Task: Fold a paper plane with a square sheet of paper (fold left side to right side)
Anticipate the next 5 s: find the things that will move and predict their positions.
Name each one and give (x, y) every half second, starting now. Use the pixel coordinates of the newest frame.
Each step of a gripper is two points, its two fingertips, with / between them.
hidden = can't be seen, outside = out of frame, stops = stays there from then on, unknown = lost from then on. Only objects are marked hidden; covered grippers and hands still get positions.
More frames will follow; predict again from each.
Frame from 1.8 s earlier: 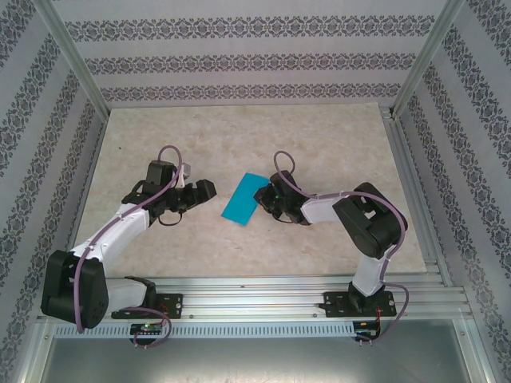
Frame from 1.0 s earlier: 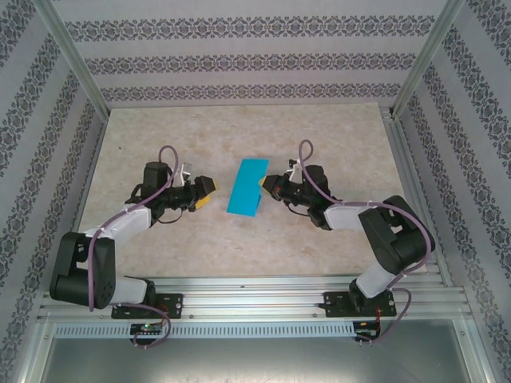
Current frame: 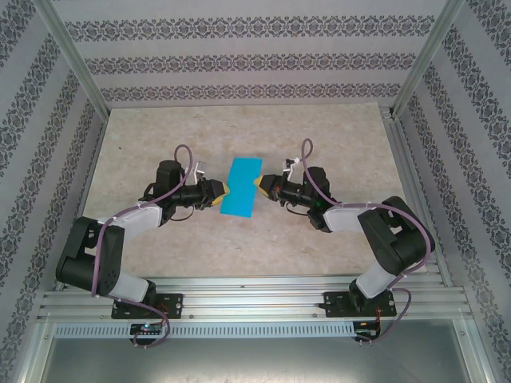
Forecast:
blue sheet of paper: (241, 187) (242, 204) (240, 214) (239, 216) (238, 217) (239, 217) (239, 216) (241, 215) (242, 213) stops
robot's left gripper: (228, 194)/(230, 191) (233, 196)/(233, 196) (227, 223)/(227, 223) (227, 220)/(227, 220) (227, 220)/(227, 220) (227, 220)/(227, 220) (211, 216)/(220, 206) (232, 201)/(236, 197) (241, 204)/(244, 202) stops
robot's right gripper: (254, 183)/(254, 183) (260, 190)/(261, 191) (264, 210)/(275, 210) (237, 251)/(247, 235) (223, 248)/(232, 231) (226, 236)/(226, 236) (230, 236)/(230, 236) (231, 233)/(231, 233) (234, 233)/(234, 233) (246, 220)/(246, 220) (251, 222)/(251, 222)

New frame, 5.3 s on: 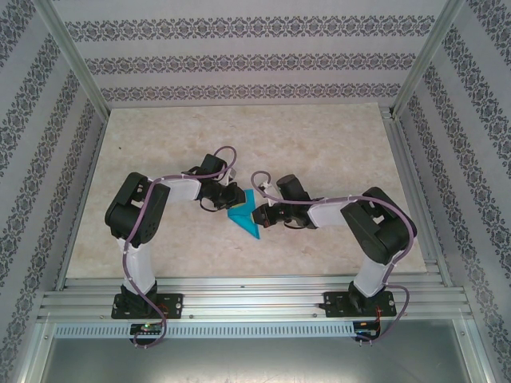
robot's left gripper: (243, 204)/(245, 203) (243, 204)/(246, 203) (243, 204)/(246, 203) (243, 204)/(247, 202) (233, 189)/(240, 187) (240, 207)/(245, 205) (243, 215)/(248, 212) stops
robot's right gripper: (251, 218)/(251, 218) (253, 218)/(253, 218) (254, 220)/(254, 220) (253, 220)/(253, 220) (253, 221)/(253, 221) (253, 221)/(253, 221) (253, 221)/(253, 221) (251, 220)/(253, 220) (254, 215)/(259, 215) (249, 229)/(255, 228) (251, 231)/(255, 231)

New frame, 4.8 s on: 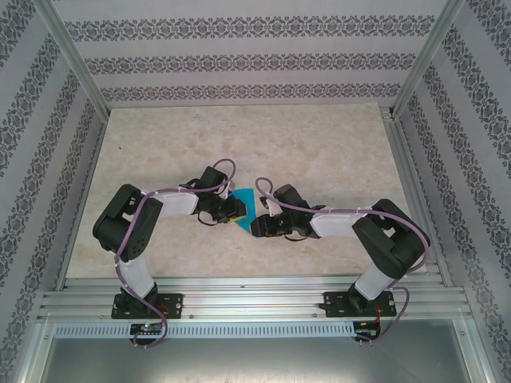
robot's left gripper: (241, 218)/(246, 216) (241, 218)/(246, 215) (241, 217)/(246, 215) (240, 214)/(246, 212) (245, 208)/(248, 207) (247, 225)/(250, 224) stops

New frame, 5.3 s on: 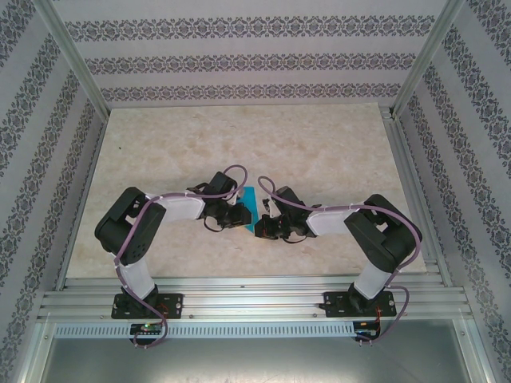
robot's left gripper: (246, 224)/(250, 223) (235, 214)/(239, 213) (223, 197)/(227, 196) (240, 219)/(243, 218) (240, 219)/(243, 219) (241, 219)/(243, 219) (241, 218)/(243, 218) (241, 218)/(243, 218) (241, 218)/(245, 217) (223, 191)/(234, 187) (217, 204)/(228, 199)
robot's right gripper: (255, 235)/(256, 235) (256, 235)/(256, 235) (257, 235)/(257, 235) (258, 234)/(258, 234) (260, 228)/(260, 228) (247, 224)/(247, 224) (251, 224)/(251, 224) (262, 230)/(262, 230) (274, 237)/(274, 237) (270, 210)/(277, 211) (252, 207)/(259, 207)

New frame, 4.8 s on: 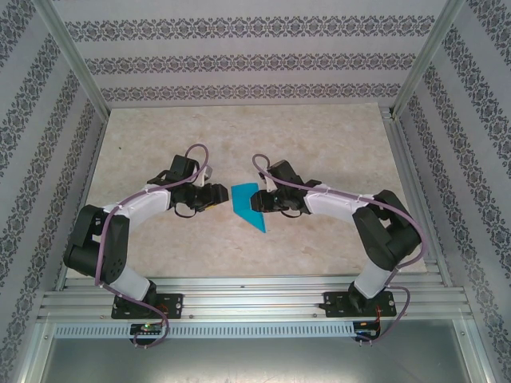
robot's left gripper: (218, 204)/(228, 199) (217, 206)/(229, 200) (223, 207)/(233, 201) (234, 207)/(244, 202) (241, 206)/(241, 205) (240, 203)/(241, 203) (240, 203)/(241, 203) (237, 201)/(244, 197) (221, 196)/(227, 193) (237, 208)/(243, 204) (242, 208)/(248, 204)
robot's right gripper: (253, 205)/(260, 205) (258, 207)/(258, 207) (259, 205)/(259, 205) (259, 206)/(259, 206) (262, 202)/(267, 202) (248, 226)/(258, 221) (251, 221)/(258, 216) (256, 220)/(256, 220) stops

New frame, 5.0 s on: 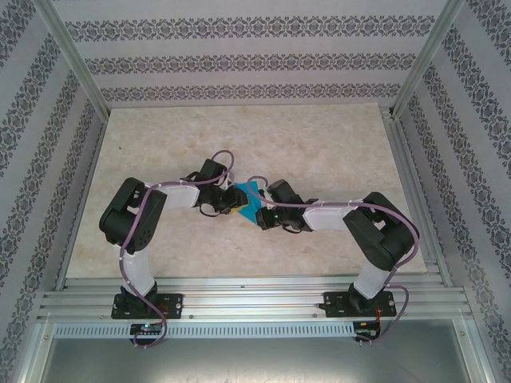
robot's left gripper: (242, 208)/(248, 204) (243, 207)/(250, 203) (244, 206)/(250, 203) (244, 206)/(250, 203) (244, 207)/(250, 204) (244, 207)/(250, 204) (244, 206)/(250, 203) (247, 198)/(252, 196) (254, 201)/(258, 199) stops
robot's right gripper: (257, 219)/(259, 218) (253, 217)/(257, 217) (252, 208)/(258, 208) (256, 207)/(256, 207) (258, 208)/(258, 208) (258, 207)/(259, 207) (259, 208)/(259, 208) (259, 208)/(259, 208) (259, 208)/(259, 208) (261, 204)/(265, 204) (257, 212)/(260, 212)

